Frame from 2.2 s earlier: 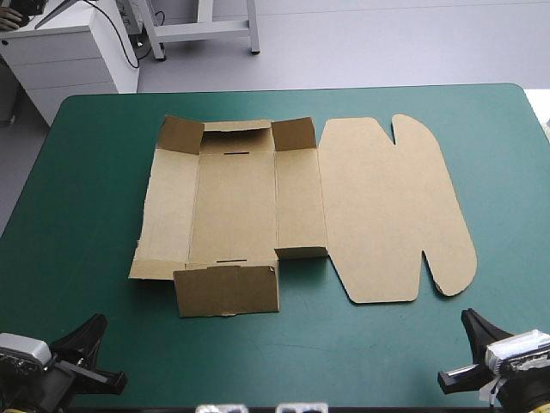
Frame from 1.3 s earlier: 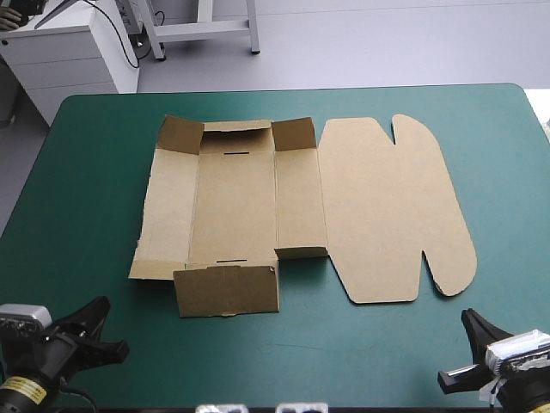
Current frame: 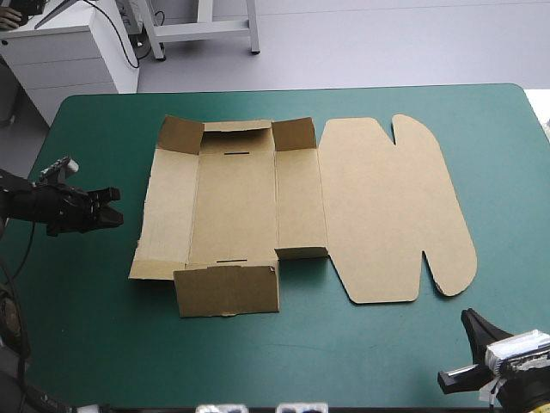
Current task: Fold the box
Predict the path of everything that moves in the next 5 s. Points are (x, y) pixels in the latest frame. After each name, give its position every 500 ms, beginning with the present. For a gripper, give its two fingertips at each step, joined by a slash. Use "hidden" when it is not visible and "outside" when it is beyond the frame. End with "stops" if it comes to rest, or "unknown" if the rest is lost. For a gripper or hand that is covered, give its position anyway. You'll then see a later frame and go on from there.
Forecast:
brown cardboard box: (302, 213) (302, 213) (303, 213) (303, 214) (297, 214) (290, 214) (304, 245) (284, 261) (284, 264) (305, 259) (305, 263)
left gripper: (118, 193)/(123, 219) (137, 203)/(152, 219) (153, 207)/(170, 223) (166, 212)/(184, 226) (163, 219)/(171, 230) (158, 204)/(164, 208) (176, 191)/(181, 194) (200, 164)/(202, 172) (230, 154)/(231, 163) (243, 149)/(245, 157) (242, 160)/(243, 166)

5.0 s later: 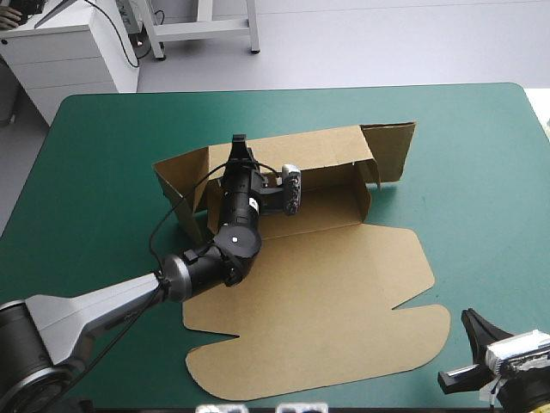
brown cardboard box: (305, 262) (305, 263) (305, 265) (304, 266) (304, 266) (304, 266) (305, 266) (313, 271) (320, 274) stops
left gripper: (242, 159)/(243, 165) (242, 163)/(243, 169) (241, 166)/(242, 172) (239, 166)/(240, 172) (239, 166)/(240, 172) (240, 166)/(241, 172) (242, 167)/(242, 173) (253, 174)/(254, 180) (261, 177)/(262, 183) stops
right gripper: (441, 380)/(466, 312) (441, 380)/(466, 312) (441, 380)/(466, 312) (441, 380)/(466, 312) (441, 380)/(466, 312) (441, 380)/(466, 312) (441, 380)/(466, 312) (441, 360)/(467, 305) (428, 276)/(457, 243) (410, 196)/(437, 177) (392, 143)/(415, 132)

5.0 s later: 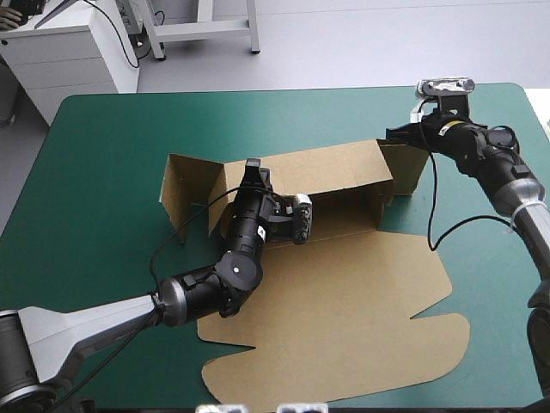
right gripper: (391, 140)/(413, 130) (399, 150)/(413, 145) (402, 165)/(412, 161) (403, 170)/(412, 166) (397, 156)/(405, 153) (392, 171)/(400, 167) (413, 196)/(420, 190) (411, 181)/(418, 177) (397, 141)/(404, 138) (400, 141)/(406, 139) (409, 153)/(414, 151)

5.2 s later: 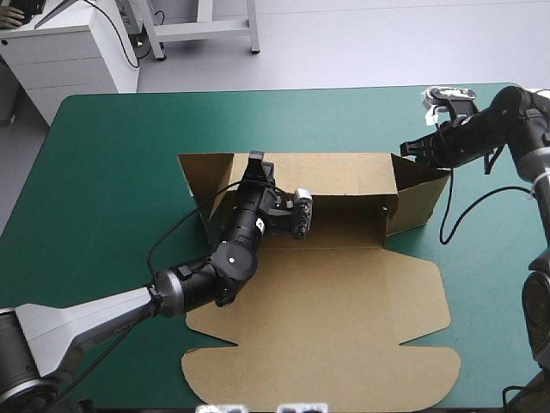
left gripper: (264, 166)/(265, 172) (263, 164)/(264, 170) (262, 163)/(263, 169) (261, 161)/(262, 167) (261, 161)/(262, 167) (261, 160)/(261, 166) (260, 160)/(261, 166) (260, 160)/(261, 166) (260, 154)/(264, 171) (285, 169)/(286, 196) (298, 197)/(298, 228)
right gripper: (412, 157)/(417, 156) (407, 182)/(410, 177) (401, 206)/(403, 199) (395, 230)/(396, 221) (385, 230)/(385, 221) (376, 229)/(374, 221) (364, 221)/(361, 214) (363, 206)/(367, 198) (365, 202)/(370, 196) (365, 200)/(372, 195) (365, 194)/(372, 190)

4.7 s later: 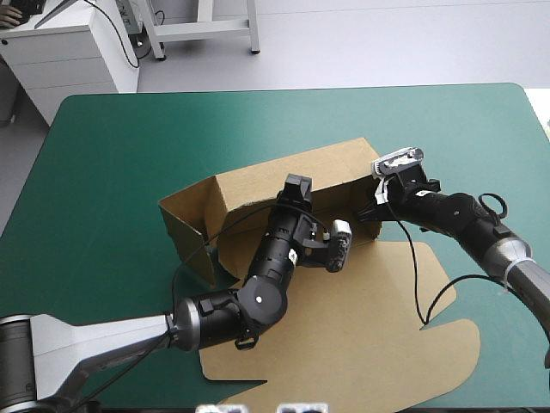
brown cardboard box: (321, 281) (314, 272) (315, 272) (315, 272) (315, 272) (325, 280) (334, 282) (331, 282) (328, 280) (324, 285) (324, 286)
left gripper: (298, 176)/(297, 208) (297, 216)/(298, 246) (240, 203)/(284, 232) (138, 178)/(184, 237) (117, 181)/(135, 217) (118, 183)/(134, 213) stops
right gripper: (365, 200)/(372, 194) (365, 189)/(372, 186) (368, 188)/(375, 186) (369, 188)/(376, 186) (369, 188)/(376, 186) (382, 191)/(389, 189) (392, 191)/(398, 189) (381, 189)/(388, 188) (377, 187)/(384, 185) (366, 185)/(386, 183) (367, 211)/(388, 204)

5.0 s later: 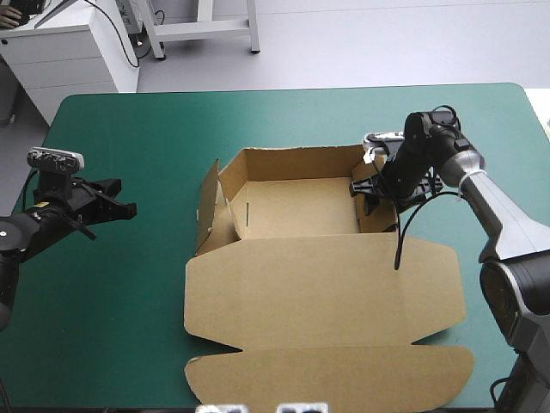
brown cardboard box: (324, 286) (324, 286) (319, 263) (300, 233) (315, 234) (323, 235) (329, 233) (328, 234) (328, 233) stops
left gripper: (119, 183)/(136, 210) (119, 183)/(136, 210) (125, 185)/(139, 206) (136, 194)/(140, 201) (169, 195)/(171, 199) (202, 184)/(203, 189) (214, 171)/(215, 176) (215, 171)/(215, 176) (223, 171)/(224, 176) (233, 168)/(235, 173) (242, 165)/(244, 171)
right gripper: (367, 213)/(388, 206) (378, 225)/(388, 221) (376, 195)/(384, 193) (377, 173)/(385, 170) (380, 173)/(388, 171) (377, 170)/(385, 168) (379, 170)/(387, 168) stops

